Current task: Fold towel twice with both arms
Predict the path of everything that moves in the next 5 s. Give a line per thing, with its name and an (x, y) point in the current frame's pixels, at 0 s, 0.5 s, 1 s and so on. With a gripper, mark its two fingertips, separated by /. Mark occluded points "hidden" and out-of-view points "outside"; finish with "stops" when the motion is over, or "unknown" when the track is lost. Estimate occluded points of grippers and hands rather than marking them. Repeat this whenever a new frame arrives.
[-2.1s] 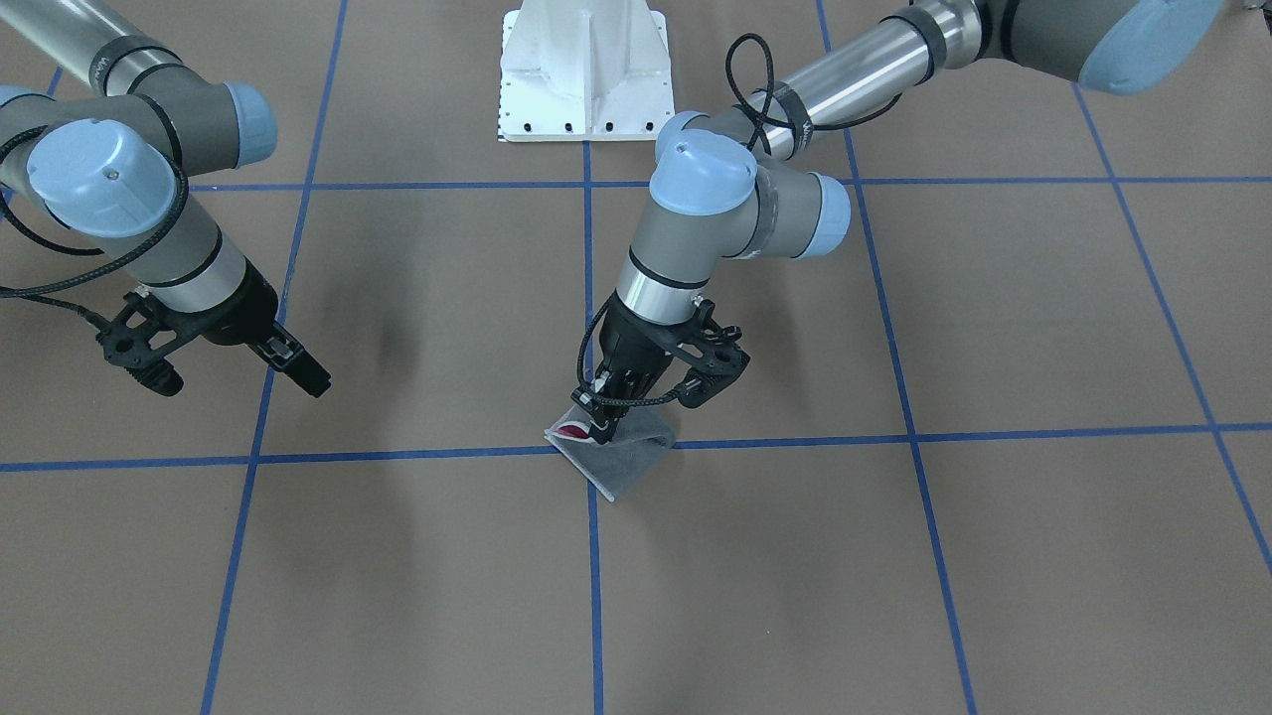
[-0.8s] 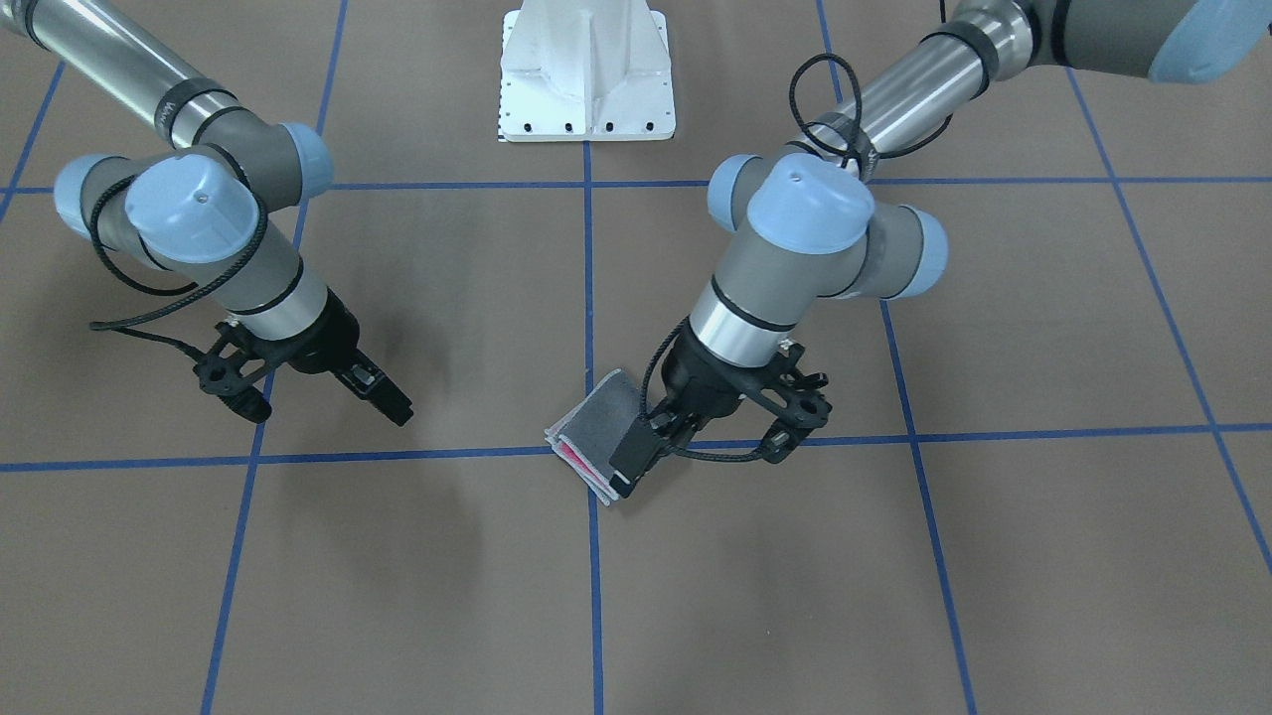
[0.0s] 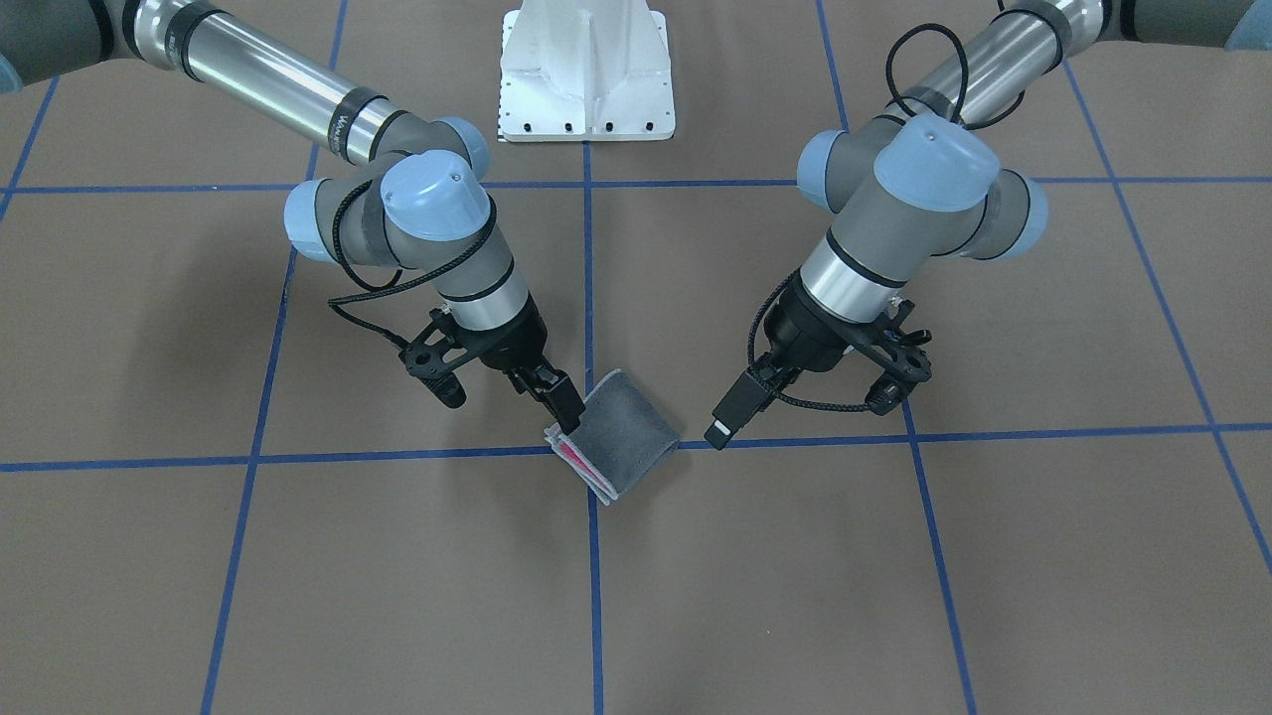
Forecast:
robot's left gripper: (753, 409)/(714, 442) (752, 408)/(712, 441) (751, 408)/(711, 441) (750, 409)/(710, 443) (750, 409)/(710, 442) (749, 409)/(709, 442) (749, 409)/(709, 442) (747, 409)/(707, 442) (743, 410)/(703, 444) (702, 426)/(659, 458) (681, 439)/(638, 467)
robot's right gripper: (570, 428)/(526, 391) (585, 435)/(552, 408) (580, 446)/(549, 424) (574, 460)/(546, 440) (570, 473)/(545, 453) (575, 466)/(550, 448) (580, 450)/(558, 435) (567, 442)/(566, 441) stops

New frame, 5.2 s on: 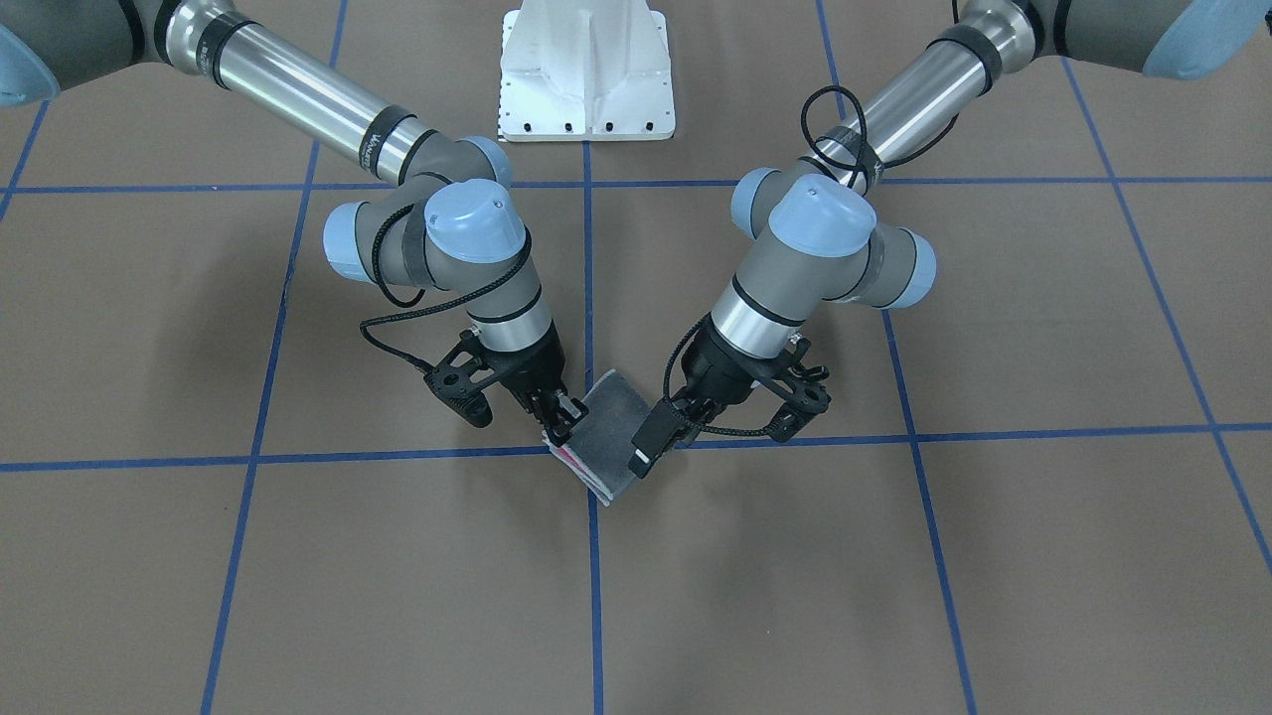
robot's left gripper: (677, 445)/(634, 472) (669, 444)/(627, 469) (669, 444)/(628, 470) (671, 447)/(631, 474) (673, 449)/(632, 475) (674, 449)/(634, 476) (670, 451)/(630, 478) (646, 442)/(606, 468) (655, 446)/(615, 473) (648, 449)/(608, 476) (634, 458)/(592, 486)
robot's right gripper: (561, 441)/(560, 441) (559, 442)/(558, 441) (556, 443)/(555, 442) (556, 444)/(555, 443) (555, 445)/(554, 445) (563, 452)/(544, 438) (543, 457)/(499, 422) (488, 461)/(441, 424) (475, 465)/(429, 427) (470, 467)/(424, 429) (462, 468)/(416, 430)

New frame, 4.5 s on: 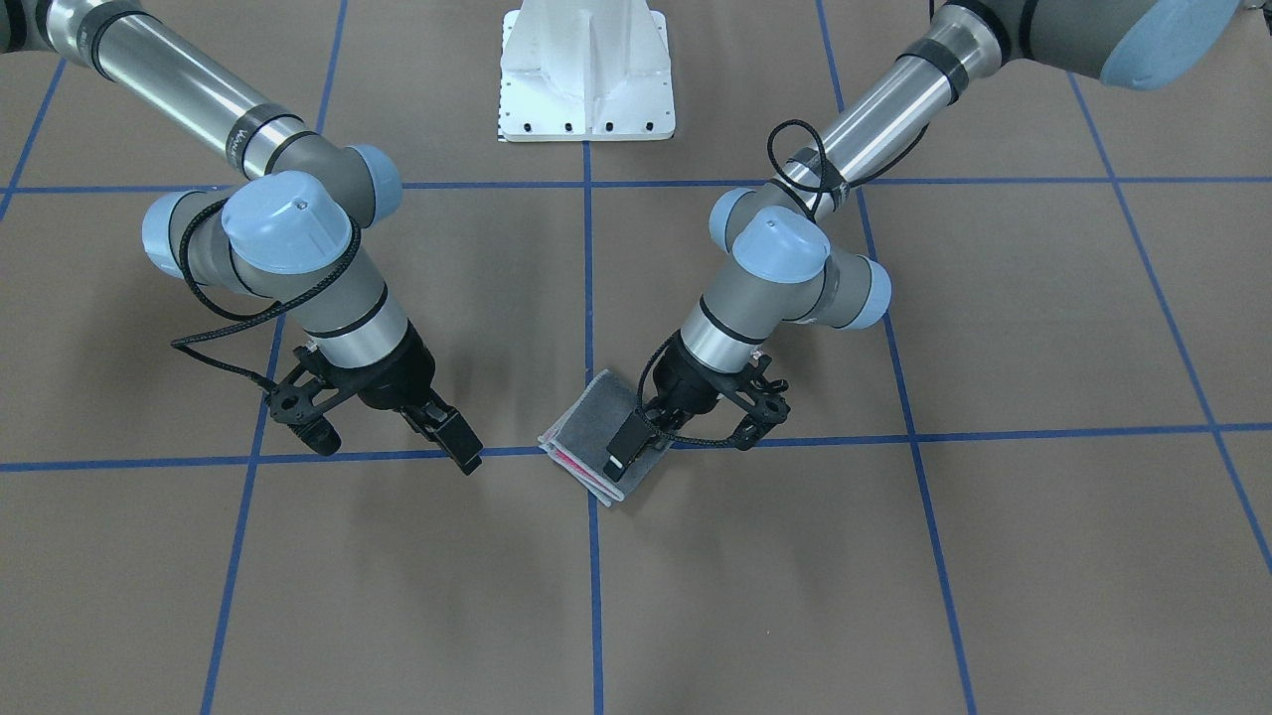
robot's left gripper: (648, 449)/(608, 476) (633, 458)/(591, 487) (620, 479)/(576, 510) (615, 488)/(570, 520) (601, 490)/(553, 522) (694, 472)/(645, 505) (954, 449)/(890, 455) (1149, 414)/(1064, 406) (1229, 355)/(1149, 342) (1263, 296)/(1193, 284) outside/(1218, 270)
robot's right gripper: (470, 467)/(424, 429) (461, 468)/(416, 430) (455, 470)/(409, 431) (446, 469)/(401, 431) (410, 478)/(365, 439) (302, 487)/(253, 452) (165, 480)/(98, 462) (25, 444)/outside outside outside outside

